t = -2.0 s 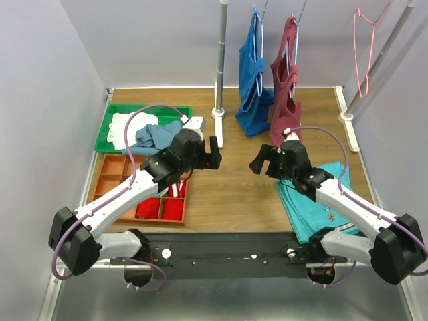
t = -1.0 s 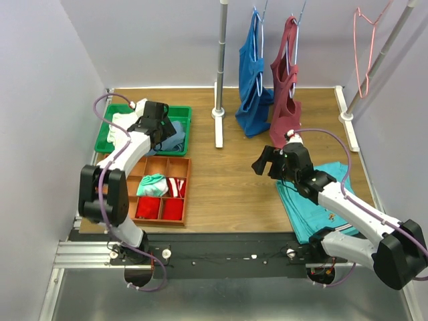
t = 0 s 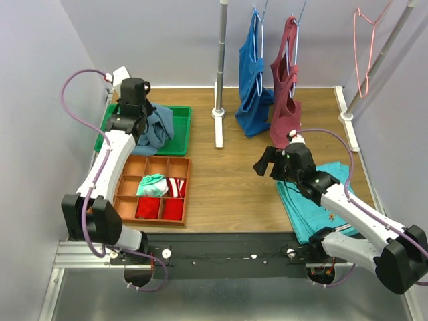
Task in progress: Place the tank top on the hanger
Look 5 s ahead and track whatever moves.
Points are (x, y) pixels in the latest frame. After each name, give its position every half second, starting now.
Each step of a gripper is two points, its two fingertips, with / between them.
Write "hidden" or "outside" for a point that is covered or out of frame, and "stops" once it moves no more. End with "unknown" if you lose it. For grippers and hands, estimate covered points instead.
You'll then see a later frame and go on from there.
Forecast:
gray-blue tank top: (150, 129) (161, 119) (215, 157) (223, 176) (225, 179) (228, 175) (232, 173) (233, 174) (234, 174) (257, 151) (258, 157)
robot's left gripper: (144, 105)/(144, 105) (165, 84)/(165, 84) (217, 119)/(217, 119) (211, 158)/(221, 159) (212, 174)/(218, 175) (214, 173)/(219, 174) (218, 173)/(225, 175) (236, 174)/(250, 179) (243, 176)/(243, 176) (238, 121)/(238, 121) (218, 146)/(220, 146)
robot's right gripper: (255, 166)/(274, 169) (258, 146)/(278, 150) (262, 141)/(282, 145) (252, 177)/(267, 180) (235, 202)/(248, 200) (240, 171)/(240, 171) (278, 144)/(278, 144) (279, 151)/(279, 151) (282, 149)/(282, 149) (309, 94)/(309, 94) (278, 124)/(278, 124)

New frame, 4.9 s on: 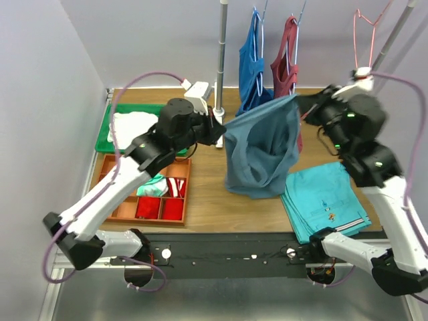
gray-blue tank top: (261, 147) (253, 174) (253, 174) (254, 171) (254, 156) (258, 128) (256, 131) (248, 166) (247, 170) (246, 173) (246, 173)
robot's left gripper: (226, 129)/(226, 129) (217, 161)/(226, 162) (228, 169)/(237, 171) (225, 175)/(231, 177) (223, 146)/(223, 146) (211, 98)/(211, 98) (208, 80)/(208, 80) (213, 173)/(213, 173) (206, 162)/(223, 164) (203, 158)/(220, 165) (201, 161)/(219, 169)
robot's right gripper: (297, 97)/(297, 97) (266, 155)/(266, 155) (269, 151)/(269, 151) (270, 151)/(270, 151) (281, 128)/(281, 128) (310, 85)/(310, 85) (322, 74)/(322, 74) (281, 174)/(288, 177) (286, 135)/(305, 144) (302, 75)/(327, 84) (357, 37)/(383, 50)

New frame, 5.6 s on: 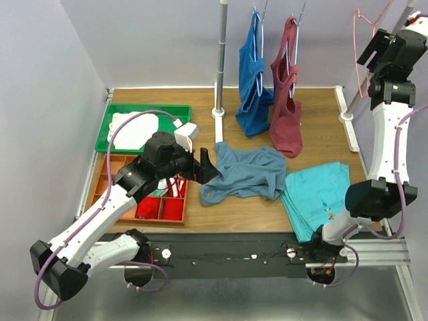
pink wire hanger: (366, 45) (368, 43) (370, 40) (372, 38) (358, 47) (312, 131) (287, 149) (292, 142) (266, 175) (260, 176) (254, 174)
robot's left gripper: (201, 164)/(218, 172) (201, 164)/(219, 172) (202, 165)/(219, 173) (202, 165)/(219, 173) (201, 166)/(219, 174) (194, 190)/(210, 192) (202, 195)/(209, 195) (207, 186)/(207, 186) (207, 168)/(207, 168) (208, 158)/(208, 158) (211, 158)/(211, 158)
robot's right gripper: (367, 52)/(392, 62) (358, 63)/(365, 66) (369, 52)/(369, 52) (370, 45)/(370, 45) (357, 59)/(357, 59) (315, 143)/(315, 143) (287, 173)/(287, 173) (295, 162)/(295, 162) (278, 190)/(278, 190) (273, 191)/(273, 191) (270, 187)/(270, 187)

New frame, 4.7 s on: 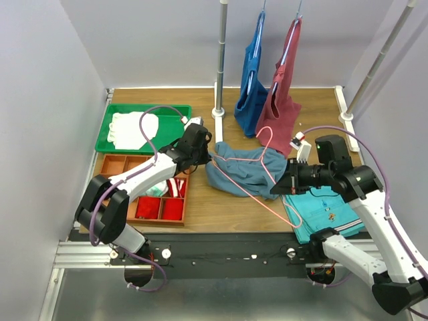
pink wire hanger: (257, 177) (252, 173) (242, 174) (227, 174) (220, 172) (219, 170) (219, 168) (218, 167) (218, 167) (213, 164) (207, 161)
robot's left gripper: (208, 157)/(208, 157) (211, 155)/(211, 155) (211, 155)/(211, 155) (211, 154)/(215, 155) (211, 149)/(222, 154) (221, 148)/(231, 153) (223, 147)/(223, 147) (219, 144)/(219, 144) (220, 144)/(220, 144) (217, 143)/(217, 143) (206, 139)/(206, 139)
robot's right gripper: (271, 191)/(271, 191) (265, 186)/(265, 186) (257, 188)/(257, 188) (235, 184)/(235, 184) (231, 182)/(231, 182) (232, 181)/(232, 181) (233, 178)/(238, 176) (256, 168)/(265, 168) (248, 191)/(257, 191) (256, 187)/(256, 187) (267, 174)/(267, 174)

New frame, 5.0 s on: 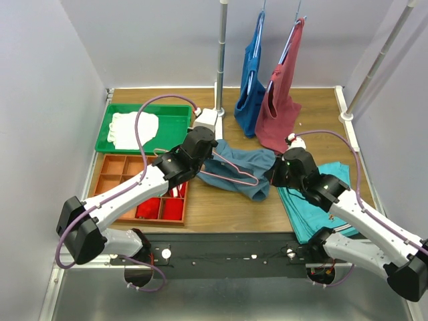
gray-blue tank top: (238, 171) (238, 171) (238, 170) (237, 168) (238, 164) (247, 155) (248, 171) (247, 182) (247, 184) (248, 185) (253, 181)
pink wire hanger: (207, 161) (207, 162) (211, 160) (214, 158) (219, 146) (238, 121) (249, 134) (253, 146) (257, 149) (263, 151) (280, 149)
robot's left gripper: (207, 139)/(207, 139) (206, 140)/(206, 140) (208, 137)/(208, 137) (213, 137)/(213, 137) (213, 126)/(213, 126) (238, 79)/(238, 79) (260, 106)/(260, 106) (266, 122)/(266, 122) (267, 125)/(267, 125) (258, 114)/(281, 129) (245, 105)/(271, 121)
robot's right gripper: (267, 173)/(267, 173) (264, 174)/(264, 174) (251, 160)/(251, 160) (247, 151)/(247, 151) (265, 153)/(280, 154) (290, 120)/(310, 119) (284, 135)/(303, 130) (268, 159)/(277, 155) (267, 162)/(268, 162) (270, 165)/(270, 165) (280, 167)/(280, 167)

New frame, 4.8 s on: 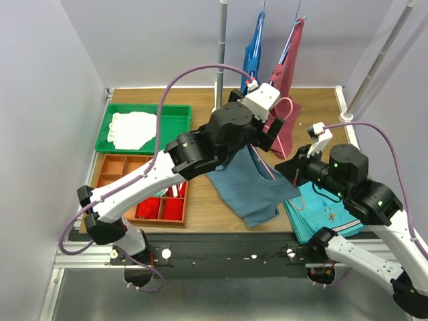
gray-blue tank top: (249, 184) (258, 177) (308, 142) (300, 130) (305, 115) (315, 99) (326, 84) (320, 81) (321, 80) (318, 84) (320, 86)
pink wire hanger: (274, 150) (288, 146) (354, 107) (324, 95) (325, 79) (336, 63) (346, 47) (342, 42) (343, 40) (340, 46) (344, 48)
robot's left gripper: (250, 110)/(275, 126) (239, 107)/(265, 124) (225, 112)/(251, 129) (220, 118)/(246, 136) (223, 123)/(247, 142) (218, 128)/(241, 148) (214, 129)/(238, 149) (214, 129)/(238, 149) (216, 130)/(239, 150) (217, 130)/(240, 150) (216, 135)/(239, 154)
robot's right gripper: (277, 165)/(277, 165) (292, 164)/(292, 164) (341, 131)/(341, 131) (314, 112)/(314, 112) (337, 102)/(337, 102) (350, 62)/(350, 62) (343, 58)/(343, 58) (339, 54)/(339, 54) (339, 51)/(339, 51) (335, 57)/(335, 57) (329, 58)/(349, 66)

